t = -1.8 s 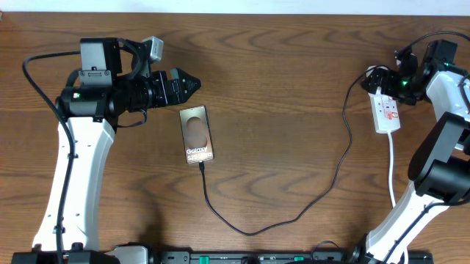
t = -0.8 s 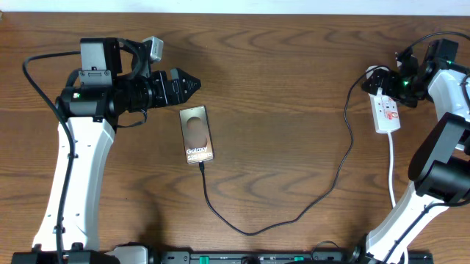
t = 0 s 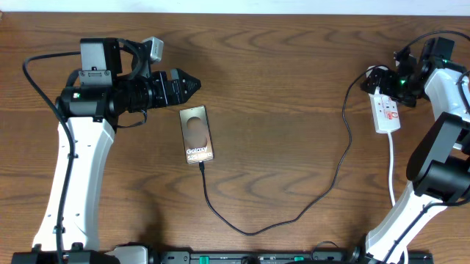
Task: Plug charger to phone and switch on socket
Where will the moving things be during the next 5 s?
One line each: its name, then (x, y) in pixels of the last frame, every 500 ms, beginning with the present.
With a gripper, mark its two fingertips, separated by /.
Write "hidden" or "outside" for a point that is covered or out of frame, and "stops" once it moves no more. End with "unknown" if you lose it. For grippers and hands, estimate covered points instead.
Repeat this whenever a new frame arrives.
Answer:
robot's right gripper: (362, 86)/(389, 96) (362, 85)/(389, 95) (361, 84)/(388, 94) (361, 86)/(387, 96) (360, 86)/(387, 98) (353, 94)/(379, 108) (360, 100)/(386, 117) (365, 107)/(392, 125) (381, 107)/(412, 126) (413, 98)/(450, 123) (415, 97)/(453, 122)

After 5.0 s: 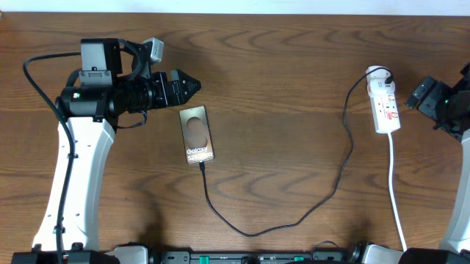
robot's left gripper: (177, 87)/(201, 83) (174, 87)/(199, 83) (147, 115)/(180, 112) (128, 120)/(166, 125) (136, 141)/(172, 151) (131, 147)/(166, 154) stops
robot's right gripper: (415, 97)/(453, 122) (415, 97)/(453, 122) (415, 97)/(453, 122) (415, 98)/(453, 123) (415, 98)/(453, 123) (415, 98)/(453, 123) (415, 98)/(453, 123) (415, 98)/(453, 123) (415, 98)/(453, 123) (424, 83)/(460, 111) (395, 94)/(431, 111)

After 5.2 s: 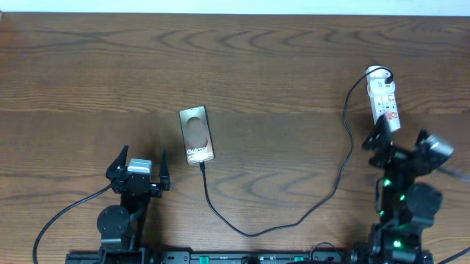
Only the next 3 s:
robot's right gripper: (381, 120)/(418, 133) (366, 147)/(405, 157) (359, 148)/(400, 154) (349, 149)/(391, 150) stops

